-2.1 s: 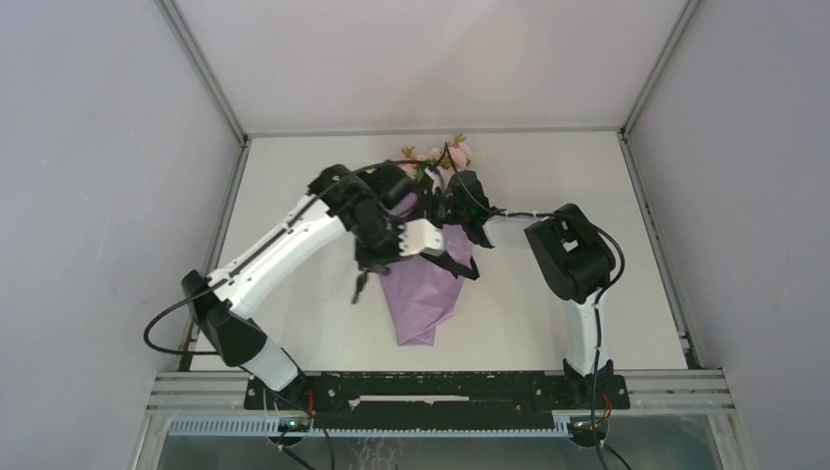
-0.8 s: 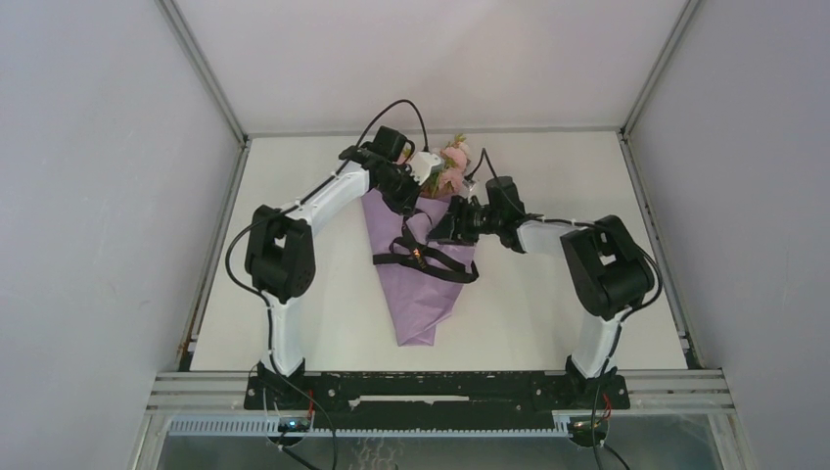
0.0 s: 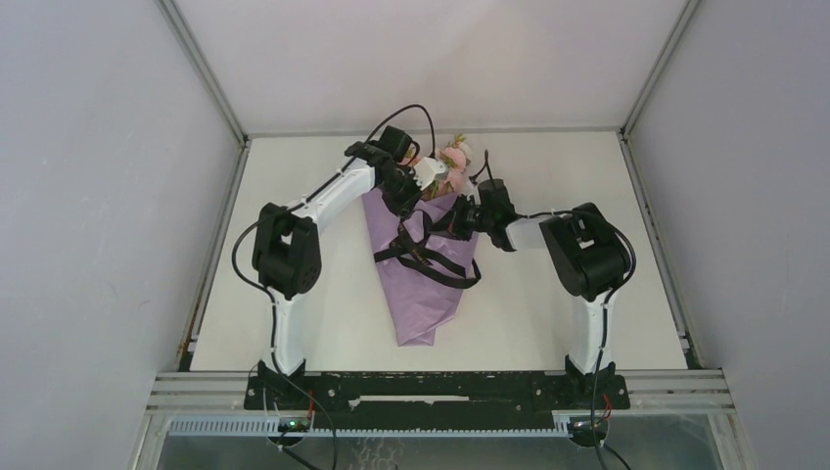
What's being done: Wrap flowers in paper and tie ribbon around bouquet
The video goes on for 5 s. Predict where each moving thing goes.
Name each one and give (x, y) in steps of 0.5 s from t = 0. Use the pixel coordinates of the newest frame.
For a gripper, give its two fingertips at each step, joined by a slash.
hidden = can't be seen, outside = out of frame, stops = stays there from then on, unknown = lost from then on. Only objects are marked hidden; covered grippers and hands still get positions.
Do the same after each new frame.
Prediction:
black ribbon: (425, 256) (427, 256) (427, 256) (426, 256) (421, 250) (420, 247) (412, 249) (399, 256) stops
robot's left gripper: (410, 217)/(410, 217) (382, 171)/(388, 180) (387, 211)/(395, 223) (396, 236)/(402, 244) (394, 223)/(394, 223) (384, 196)/(384, 196) (360, 184)/(360, 184) (365, 218)/(372, 242) (426, 255)/(420, 280) (421, 267)/(421, 267) (418, 258)/(418, 258)
robot's right gripper: (429, 230)/(429, 230) (427, 236)/(427, 236) (428, 240)/(428, 240) (428, 239)/(428, 239) (428, 242)/(428, 242) (428, 247)/(428, 247) (428, 255)/(428, 255) (428, 262)/(428, 262) (434, 270)/(434, 270) (437, 272)/(437, 272) (450, 246)/(454, 249)

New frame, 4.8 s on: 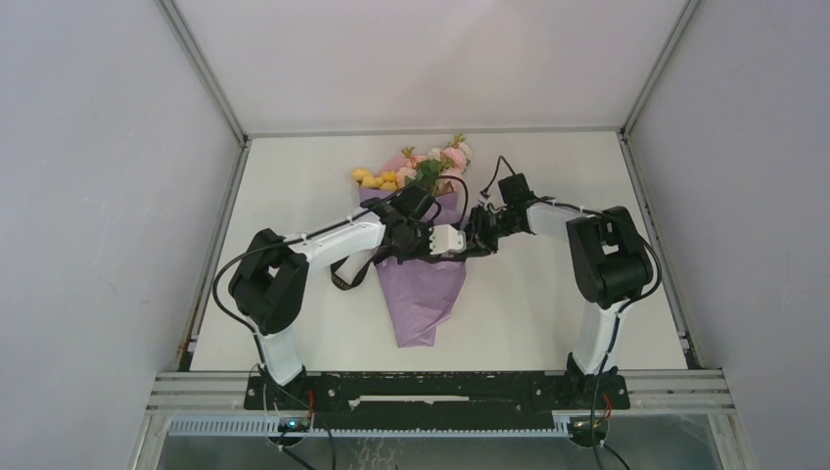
robot's left gripper: (417, 258)/(417, 258) (418, 262)/(418, 262) (421, 249)/(421, 249) (420, 252)/(420, 252) (418, 252)/(418, 252) (416, 241)/(419, 258) (428, 254)/(426, 273) (424, 259)/(422, 271) (422, 265)/(422, 265) (425, 248)/(425, 248) (425, 245)/(425, 245)
robot's right gripper: (450, 253)/(453, 256) (434, 236)/(440, 240) (438, 266)/(438, 266) (441, 267)/(448, 270) (449, 245)/(457, 248) (436, 263)/(437, 264) (435, 265)/(435, 265) (436, 266)/(436, 266) (438, 269)/(438, 269) (448, 268)/(450, 269) (468, 239)/(474, 242)

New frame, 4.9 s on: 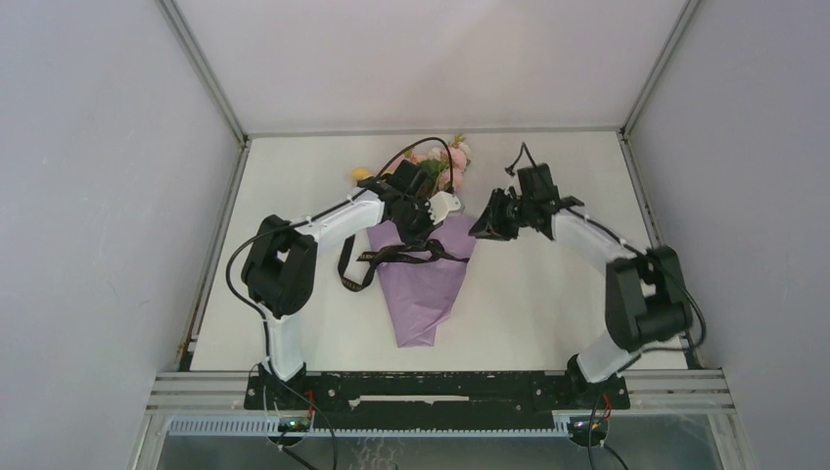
black ribbon: (394, 258) (392, 258) (392, 258) (390, 259) (391, 260) (394, 260) (395, 260) (397, 260) (406, 262) (416, 264) (419, 265)
robot's left gripper: (425, 246)/(425, 246) (428, 247)/(428, 247) (428, 247)/(428, 247) (418, 236)/(426, 252) (346, 285)/(352, 310) (350, 280)/(354, 304) (357, 267)/(355, 295) (349, 283)/(349, 283) (327, 242)/(327, 242) (255, 260)/(255, 260) (272, 250)/(272, 250)
robot's right gripper: (470, 234)/(474, 236) (434, 254)/(444, 259) (431, 250)/(442, 255) (434, 261)/(434, 261) (431, 261)/(431, 261) (435, 263)/(435, 263) (437, 264)/(437, 264) (438, 263)/(438, 263) (456, 265)/(456, 265) (520, 275)/(520, 275) (494, 253)/(507, 258)

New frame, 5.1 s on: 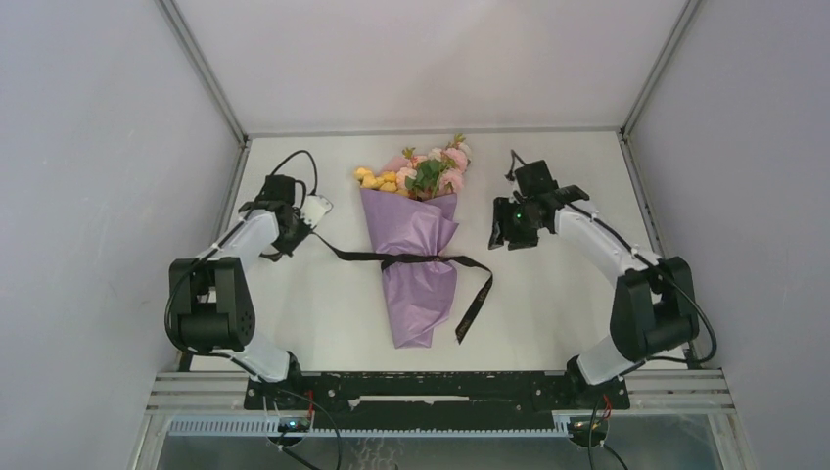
black ribbon: (420, 265) (420, 265) (420, 265) (420, 265) (419, 264) (406, 260) (398, 255) (399, 251) (427, 250) (419, 266) (414, 274)
robot's left gripper: (285, 249)/(285, 249) (293, 248)/(293, 248) (302, 247)/(302, 247) (303, 247)/(303, 247) (304, 248)/(304, 248) (303, 245)/(303, 245) (298, 243)/(298, 243) (308, 247)/(308, 247) (242, 289)/(242, 289) (225, 296)/(225, 296) (221, 290)/(221, 290)
robot's right gripper: (490, 247)/(508, 248) (479, 290)/(475, 266) (495, 297)/(484, 279) (496, 291)/(487, 279) (493, 284)/(493, 284) (470, 241)/(470, 241) (446, 220)/(446, 220) (433, 211)/(433, 211) (574, 249)/(574, 249) (590, 256)/(590, 256) (589, 260)/(589, 260)

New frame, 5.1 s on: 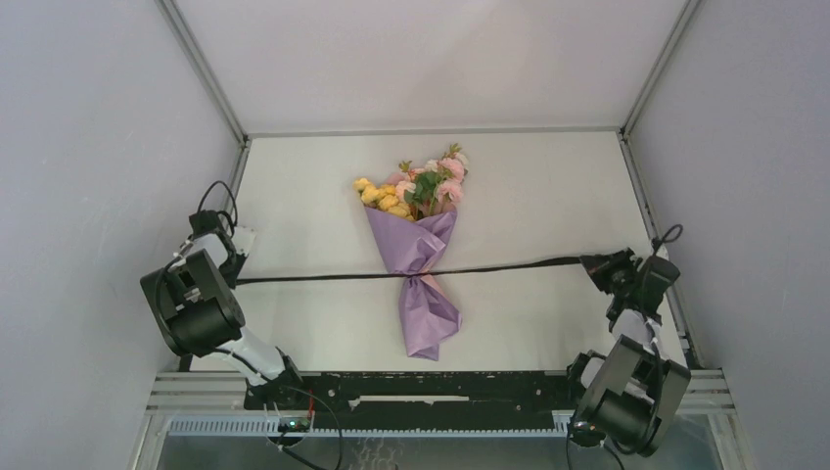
black ribbon: (414, 274) (415, 261) (405, 269) (394, 272) (383, 275) (376, 276) (376, 273) (377, 261) stops
robot's left gripper: (219, 290)/(219, 290) (331, 217)/(331, 217) (337, 249)/(346, 265) (403, 197)/(415, 229) (439, 211)/(439, 211) (430, 214)/(430, 214) (430, 206)/(430, 206) (428, 200)/(428, 200) (424, 199)/(424, 199) (411, 197)/(423, 210) (357, 292)/(370, 320)
robot's right gripper: (583, 256)/(583, 256) (486, 187)/(486, 187) (454, 198)/(454, 198) (427, 182)/(427, 182) (420, 178)/(420, 178) (429, 271)/(429, 270) (418, 299)/(418, 299) (417, 285)/(417, 285) (408, 231)/(423, 216) (412, 207)/(412, 207) (415, 210)/(415, 210)

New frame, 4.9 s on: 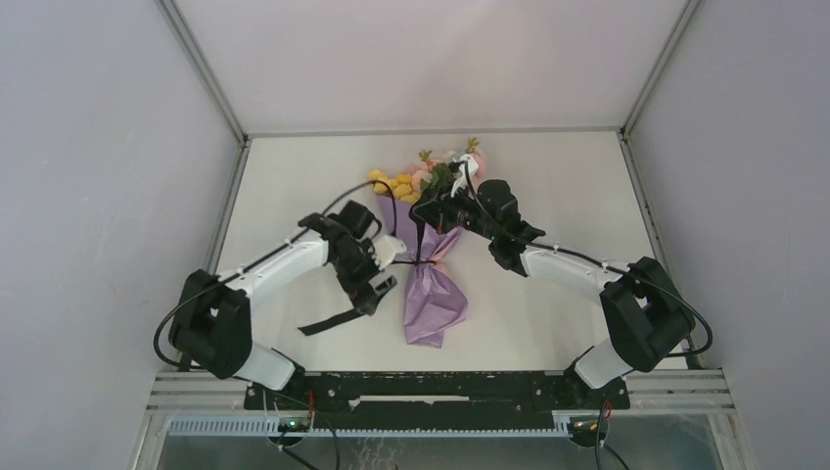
black ribbon: (377, 265) (379, 265) (389, 257) (393, 266) (397, 275) (404, 271) (398, 270) (396, 269) (402, 276) stops
robot's left gripper: (358, 284)/(373, 311) (364, 296)/(369, 313) (273, 273)/(273, 273) (225, 289)/(225, 289) (230, 274)/(230, 274) (320, 228)/(320, 228) (320, 231)/(320, 231) (315, 228)/(315, 228) (289, 280)/(316, 308) (357, 255)/(378, 271) (386, 259)/(403, 273)
robot's right gripper: (415, 209)/(415, 209) (417, 214)/(417, 214) (460, 226)/(460, 226) (495, 263)/(495, 263) (499, 264)/(503, 268) (468, 239)/(486, 227) (368, 281)/(370, 250) (363, 270)/(363, 270) (376, 252)/(376, 252) (389, 249)/(389, 249) (393, 244)/(393, 244)

